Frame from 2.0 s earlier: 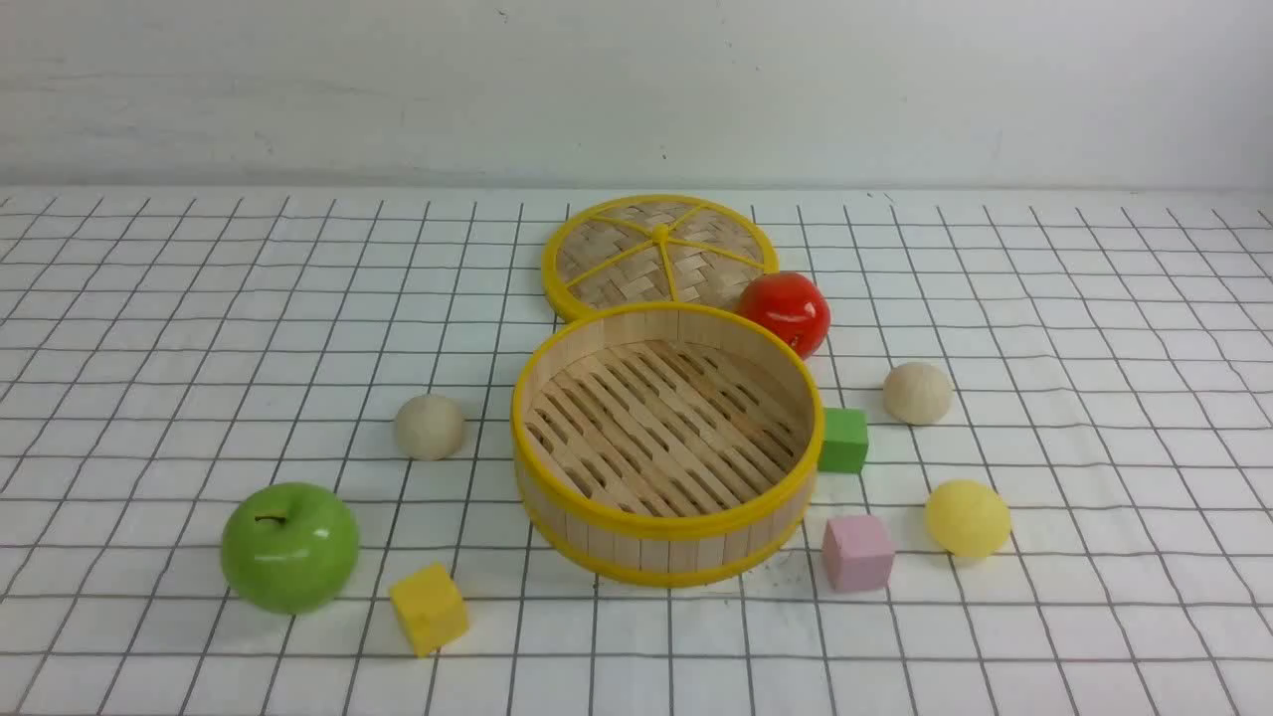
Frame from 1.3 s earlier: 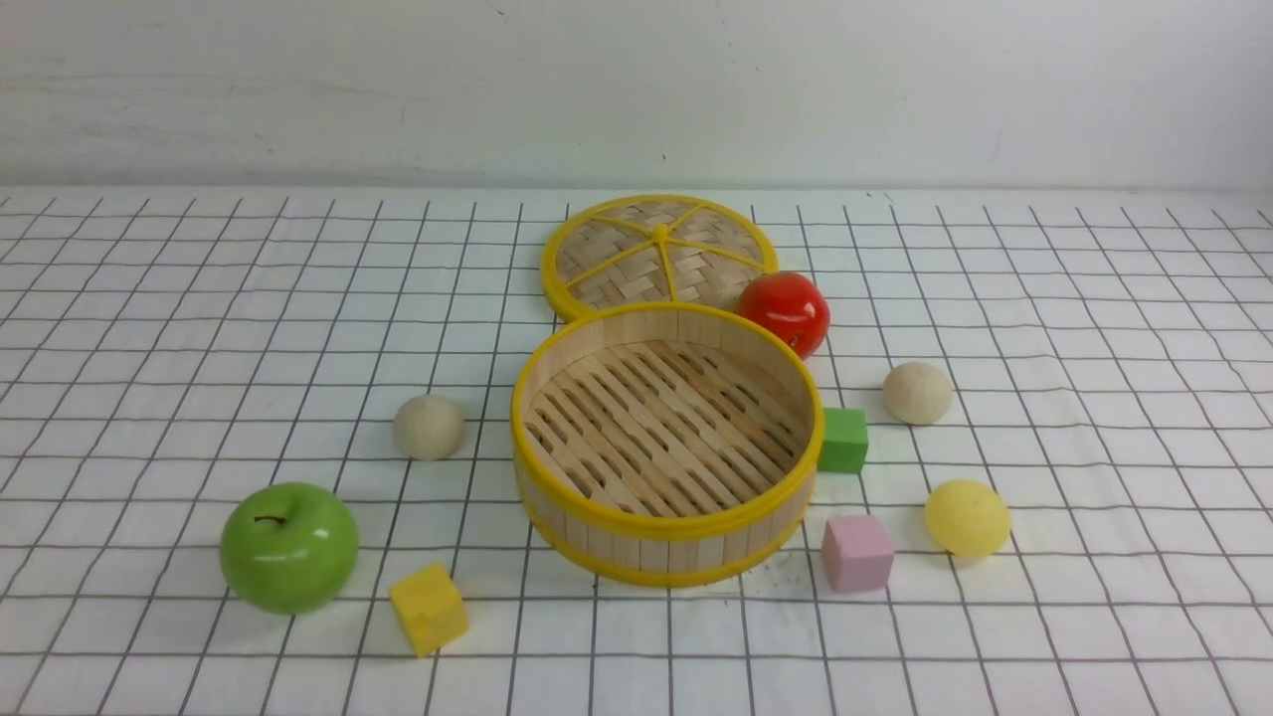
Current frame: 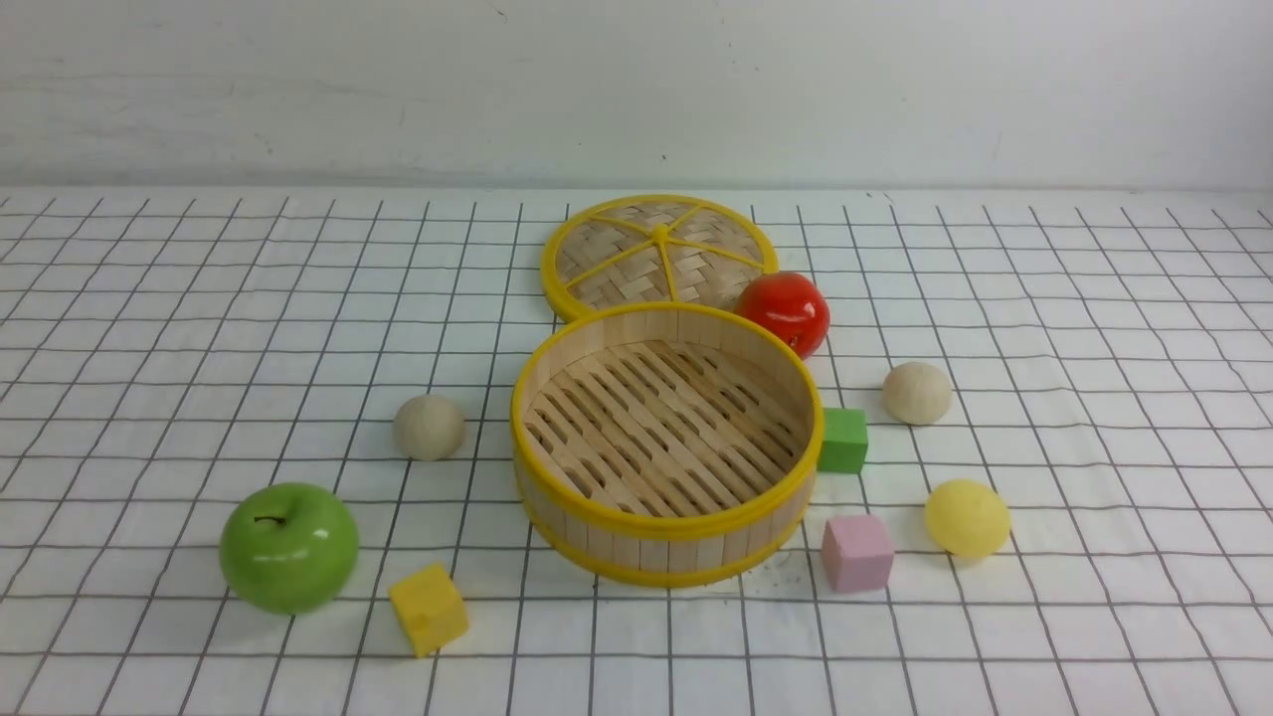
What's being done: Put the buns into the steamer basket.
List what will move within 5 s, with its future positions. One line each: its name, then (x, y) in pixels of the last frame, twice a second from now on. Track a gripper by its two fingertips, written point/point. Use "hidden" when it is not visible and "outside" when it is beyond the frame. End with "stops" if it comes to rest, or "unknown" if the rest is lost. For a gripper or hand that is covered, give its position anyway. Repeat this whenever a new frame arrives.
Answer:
white bun: (430, 426) (430, 426) (430, 426) (431, 429) (443, 429) (501, 415) (560, 401) (586, 389) stops
robot's left gripper: outside (180, 343)/(227, 328) (372, 350)/(410, 350) (399, 393)/(434, 394) (418, 420)/(432, 420) (464, 333)/(464, 333) (571, 355)/(573, 354) (551, 380)/(592, 367) (393, 48)/(467, 31) outside/(62, 135) outside

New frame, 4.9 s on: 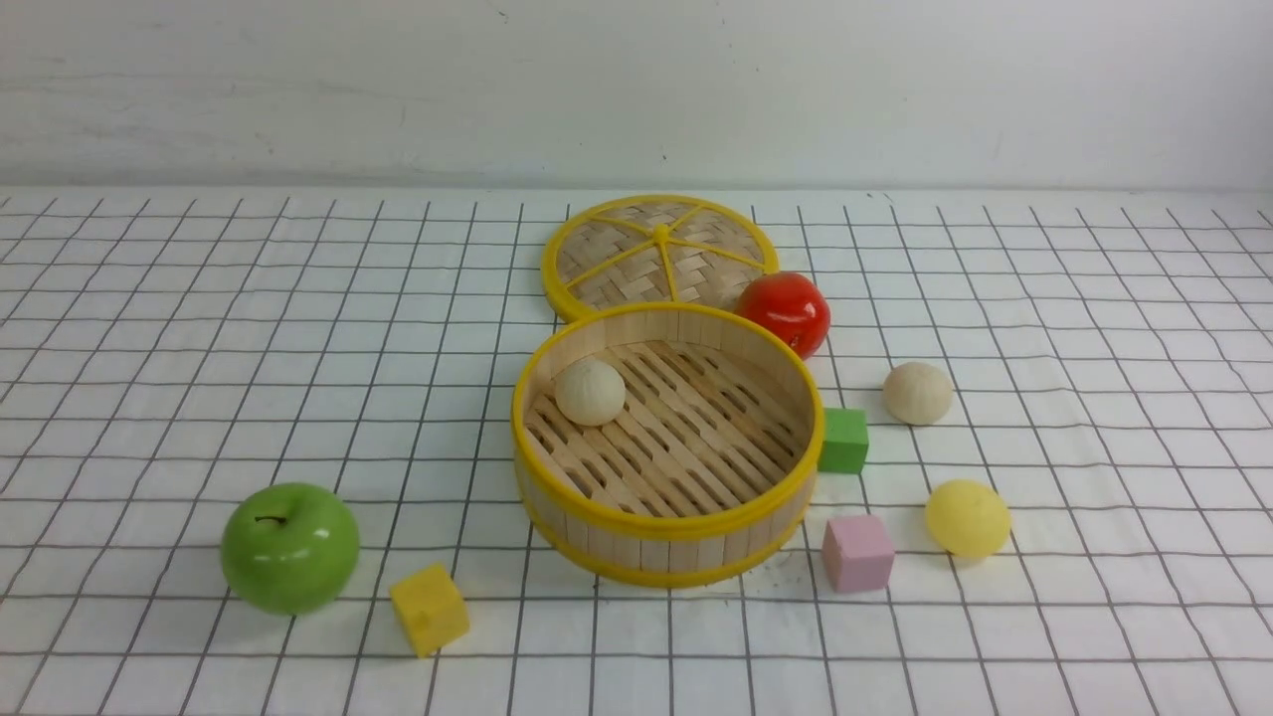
robot's right gripper: outside outside outside outside outside outside outside outside outside (1070, 437)/(1115, 435) (971, 463)/(1011, 463)

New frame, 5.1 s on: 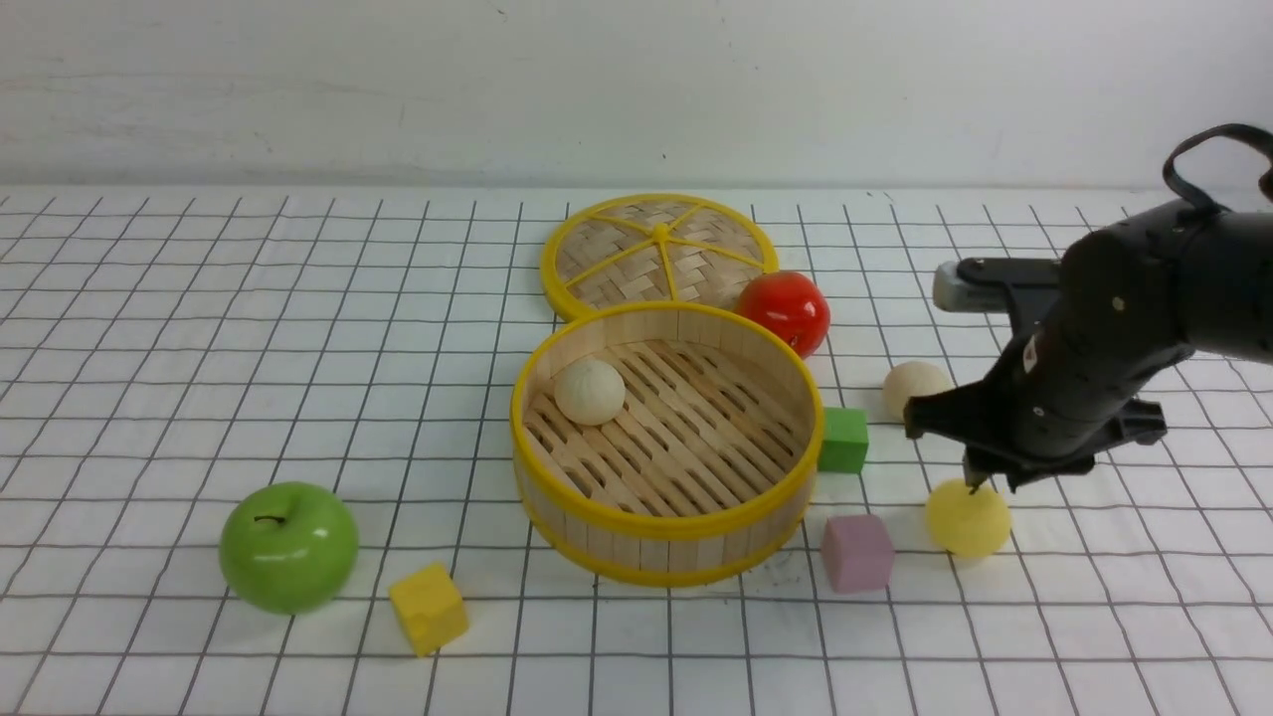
yellow bun: (967, 517) (967, 523) (969, 469) (732, 382) (686, 455) stops
white bun: (917, 392) (917, 392) (917, 392) (917, 392) (917, 392) (917, 392) (917, 392) (918, 392) (921, 392) (784, 383) (738, 386)
robot's right gripper: (964, 473)/(1003, 473) (968, 506)/(979, 506) (971, 448)/(973, 448) (749, 350)/(750, 351) (675, 421)/(713, 430) (857, 292)/(924, 282) (898, 346)/(944, 341) (904, 385)/(945, 382) (926, 380)/(930, 381) (763, 302)/(767, 302) (736, 364)/(780, 364)

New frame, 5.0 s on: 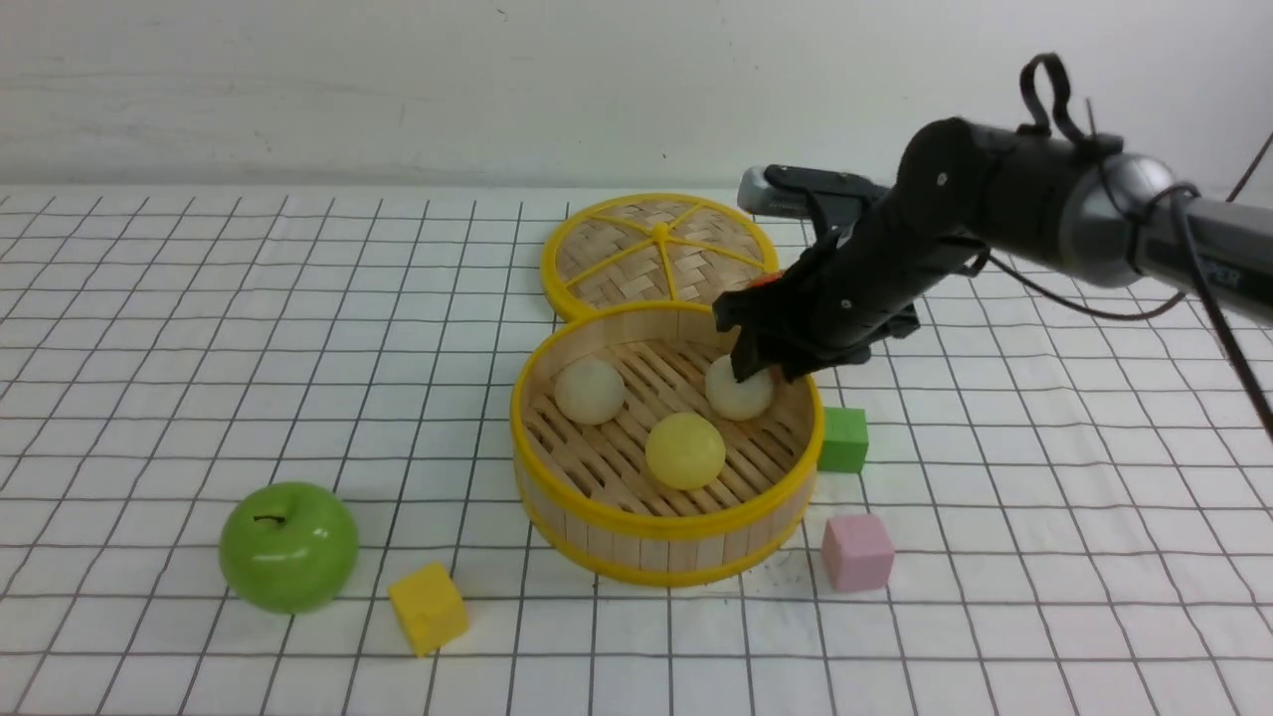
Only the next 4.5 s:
robot's right gripper: (736, 364)/(780, 364) (1026, 196)/(1074, 185) (1235, 293)/(1235, 293) outside outside outside outside stops

